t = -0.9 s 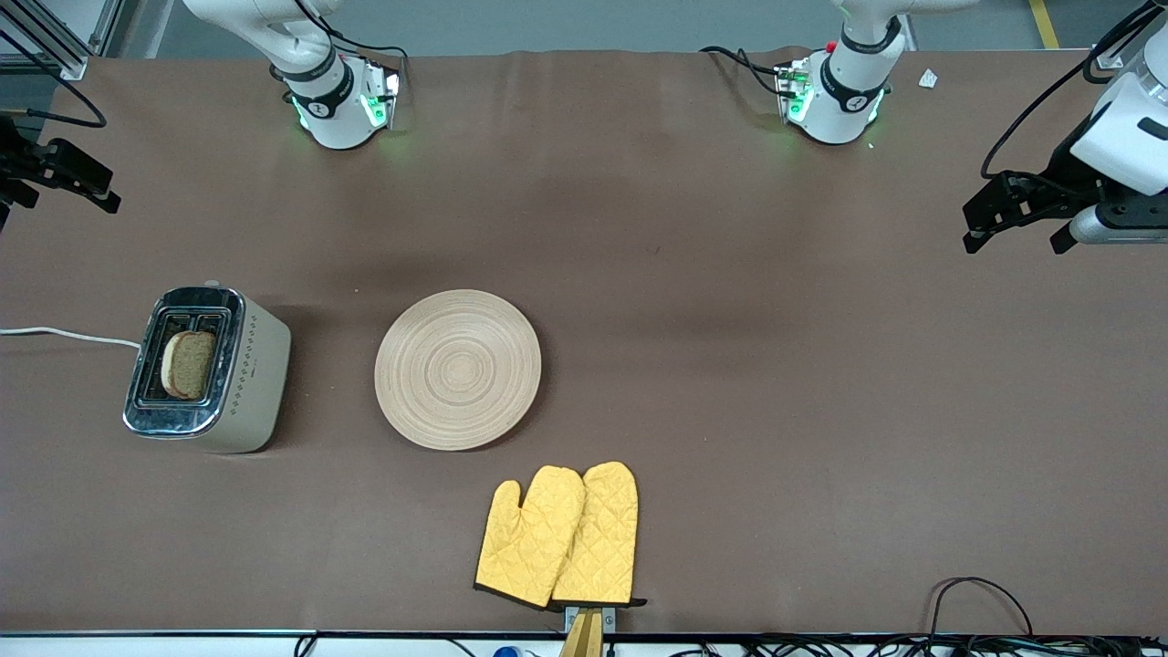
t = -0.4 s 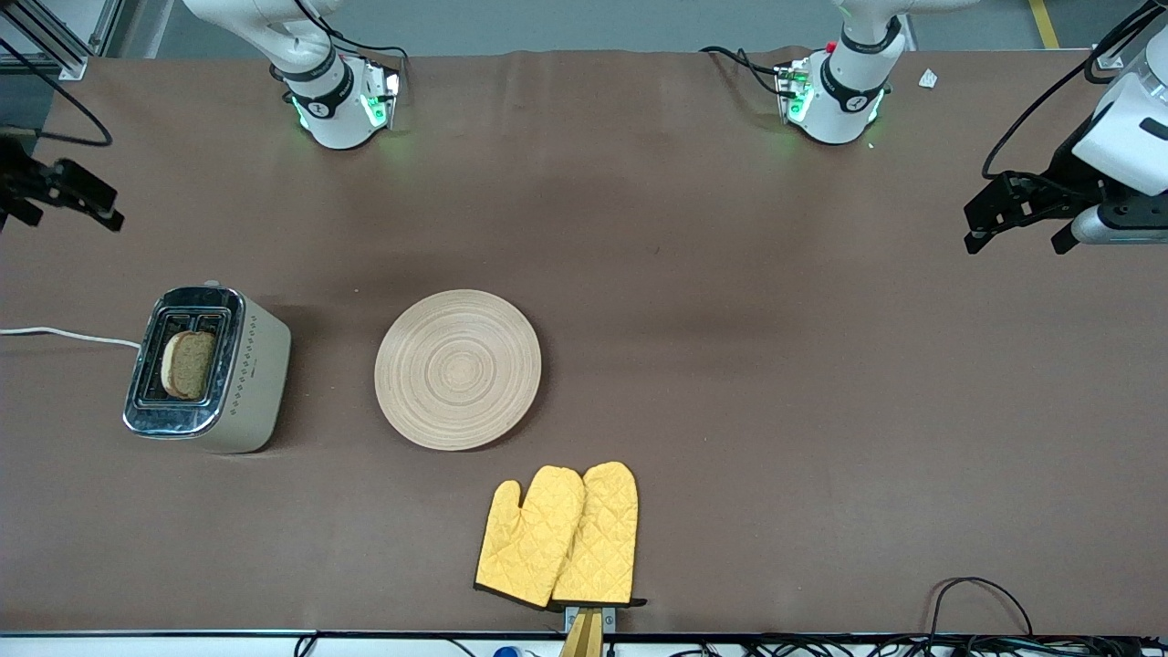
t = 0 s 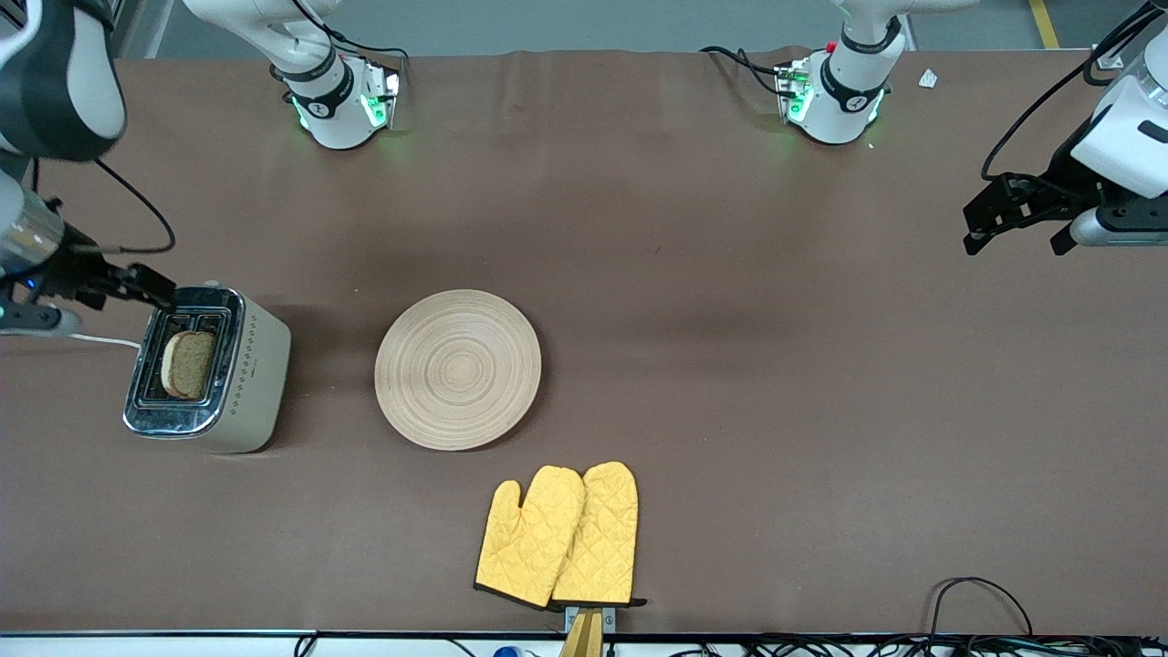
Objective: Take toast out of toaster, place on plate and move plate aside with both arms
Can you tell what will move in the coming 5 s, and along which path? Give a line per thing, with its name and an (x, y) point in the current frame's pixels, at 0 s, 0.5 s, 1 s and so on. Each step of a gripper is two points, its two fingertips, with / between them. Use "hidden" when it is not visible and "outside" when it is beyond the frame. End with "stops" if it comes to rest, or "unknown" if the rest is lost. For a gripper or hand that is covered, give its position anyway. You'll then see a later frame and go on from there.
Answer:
slice of toast: (190, 365) (190, 365) (190, 365) (185, 358) (261, 356) (351, 369) (441, 383) (478, 387) (471, 384) stops
robot's left gripper: (970, 249)/(1050, 249) (971, 249)/(1050, 249) (970, 249)/(1050, 250) (971, 250)/(1051, 250) (972, 250)/(1051, 250) (971, 250)/(1051, 250) (971, 250)/(1051, 250) (923, 263)/(994, 267) (776, 311)/(827, 317) (628, 347)/(669, 347) (529, 353)/(568, 352)
robot's right gripper: (105, 306)/(171, 310) (122, 354)/(181, 356) (161, 361)/(194, 359) (166, 353)/(174, 353) (253, 343)/(262, 342) (397, 342)/(404, 342) (477, 363)/(484, 363) (455, 378)/(461, 379) (433, 372)/(445, 373) (335, 371)/(387, 374) (140, 308)/(211, 320)

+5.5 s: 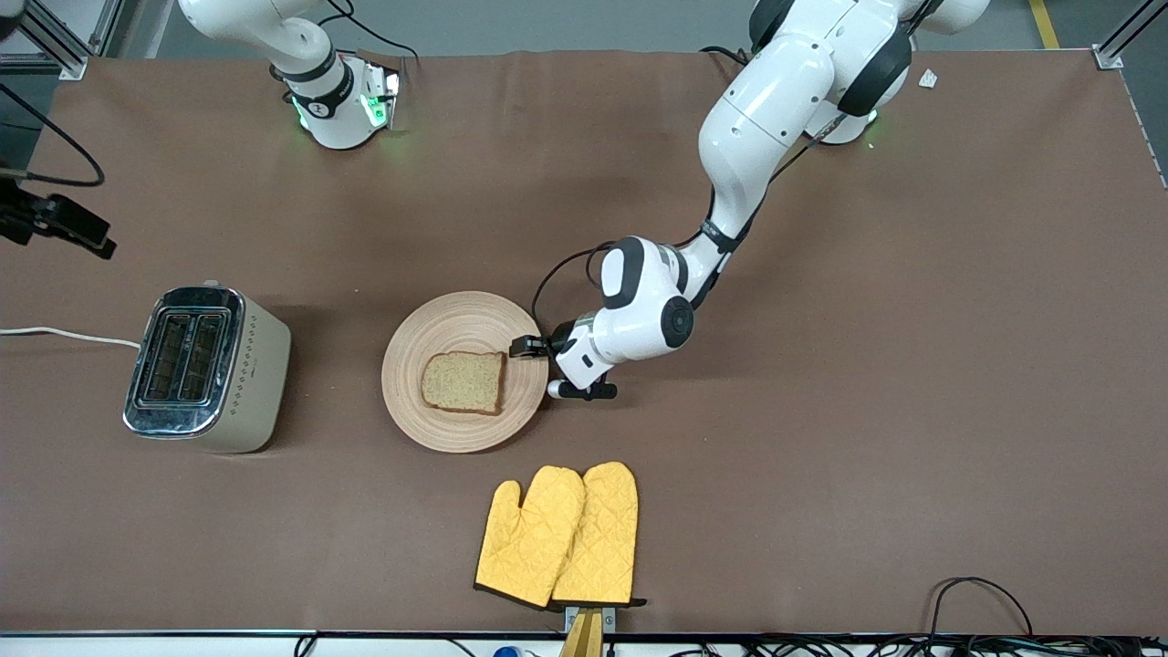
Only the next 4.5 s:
slice of toast: (464, 381) (476, 393) (532, 406) (694, 414) (816, 411) (822, 408) (828, 405) stops
round wooden plate: (465, 370) (478, 381) (538, 393) (706, 400) (829, 397) (834, 394) stops
robot's left gripper: (507, 351)/(534, 353) (515, 363)/(521, 363) (590, 391)/(595, 391) (789, 409)/(792, 410) (921, 402)/(922, 404) (907, 396)/(908, 398) (933, 399)/(941, 413) (940, 395)/(988, 427) (928, 321)/(1007, 336) (957, 268)/(1042, 277)
robot's right gripper: (32, 238)/(108, 251) (50, 217)/(122, 226) (55, 212)/(128, 219) (96, 207)/(175, 214) (50, 217)/(125, 230) (39, 222)/(111, 236) (38, 218)/(108, 234) (60, 258)/(129, 272) (53, 270)/(123, 283) (57, 273)/(127, 286)

